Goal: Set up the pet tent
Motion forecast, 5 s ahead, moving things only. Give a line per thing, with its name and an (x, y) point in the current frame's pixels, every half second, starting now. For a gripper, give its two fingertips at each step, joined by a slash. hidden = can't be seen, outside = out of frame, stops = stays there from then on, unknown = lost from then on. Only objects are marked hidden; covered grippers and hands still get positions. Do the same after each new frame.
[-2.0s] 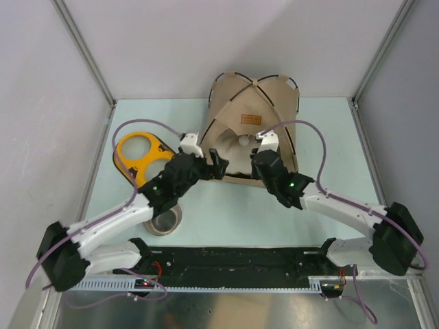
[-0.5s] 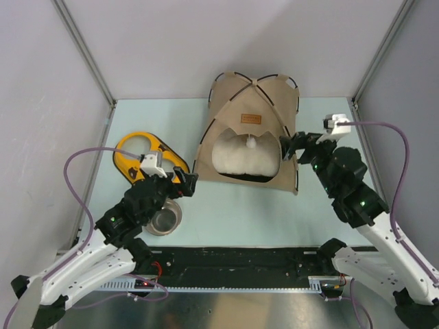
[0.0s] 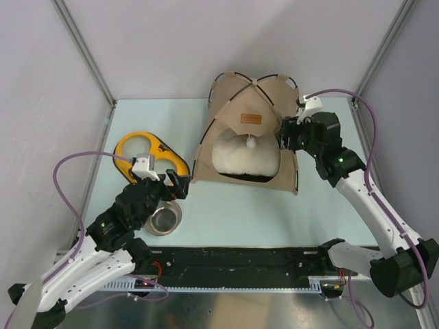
tan fabric pet tent: (250, 133) (253, 130) (262, 135) (270, 140) stops
white fluffy cushion: (246, 156) (251, 153) (261, 158) (269, 162) stops
yellow double bowl holder: (151, 166) (151, 166) (151, 166) (151, 166) (151, 166) (152, 166) (163, 160) (168, 157) stops
robot's left gripper: (166, 174)/(189, 175) (164, 175)/(188, 176) (168, 175)/(193, 175) (167, 175)/(191, 174) (154, 174)/(177, 167) (168, 174)/(169, 174) (188, 156)/(191, 155) (181, 150)/(192, 146) (144, 173)/(164, 163) (119, 184)/(140, 172) (117, 196)/(138, 186)
robot's right gripper: (276, 135)/(291, 132) (298, 132)/(298, 132) (322, 128)/(322, 128) (313, 136)/(338, 130) (308, 146)/(332, 141) (294, 159)/(308, 155) (290, 162)/(305, 159) (290, 164)/(304, 161) (236, 191)/(250, 182) (186, 212)/(202, 203) (165, 214)/(182, 206)

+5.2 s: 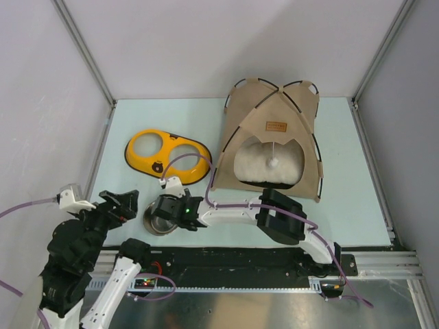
steel bowl: (163, 217) (165, 218) (173, 208) (172, 204) (172, 199) (171, 199) (172, 200) (174, 202) (176, 204) (165, 178) (155, 152)
steel bowl: (163, 217) (165, 218) (173, 209) (172, 204) (172, 200) (171, 200) (172, 201) (174, 205) (177, 209) stops
robot's left gripper: (114, 199)/(136, 190) (110, 200)/(132, 192) (116, 201)/(139, 193) (141, 203)/(159, 195) (150, 200)/(156, 197) (147, 198)/(159, 193) (153, 197)/(154, 196) (155, 201)/(155, 201) (159, 204)/(159, 204) (159, 199)/(159, 199) (148, 160)/(148, 160)
robot's right gripper: (173, 216)/(186, 210) (180, 209)/(180, 209) (190, 199)/(190, 199) (189, 195)/(189, 195) (187, 194)/(187, 194) (187, 194)/(187, 194) (188, 194)/(188, 194) (189, 198)/(189, 198) (192, 203)/(194, 203) (185, 207)/(202, 203) (180, 192)/(200, 186)

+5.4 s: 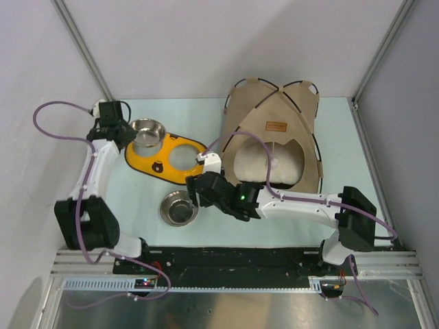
steel bowl: (147, 133) (147, 136) (147, 141) stops
steel bowl: (179, 208) (179, 208) (179, 208) (179, 209) (181, 209) (183, 207) (185, 198) (186, 191) (184, 171) (182, 150) (184, 154)
robot's left gripper: (131, 137)/(131, 137) (132, 140)/(132, 140) (134, 146)/(136, 144) (128, 153)/(139, 142) (141, 172)/(156, 160) (153, 190)/(167, 180) (163, 196)/(177, 186) (173, 194)/(173, 194) (164, 175)/(164, 175) (167, 151)/(167, 151) (169, 158)/(172, 156)
robot's right gripper: (189, 195)/(209, 189) (197, 204)/(214, 195) (198, 205)/(215, 197) (196, 211)/(212, 204) (198, 204)/(201, 203) (199, 204)/(199, 204) (201, 186)/(201, 186) (205, 182)/(205, 182) (201, 179)/(223, 174) (232, 165)/(256, 162) (244, 165)/(267, 164)

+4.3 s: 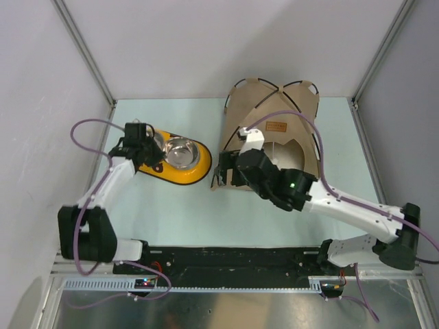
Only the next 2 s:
robot's left gripper: (165, 157)/(165, 157) (168, 154)/(168, 154) (163, 159)/(176, 150) (156, 153)/(175, 144) (132, 173)/(155, 166)
robot's right gripper: (217, 170)/(240, 166) (242, 164)/(266, 163) (244, 166)/(268, 166) (265, 174)/(290, 176) (329, 182)/(349, 188)

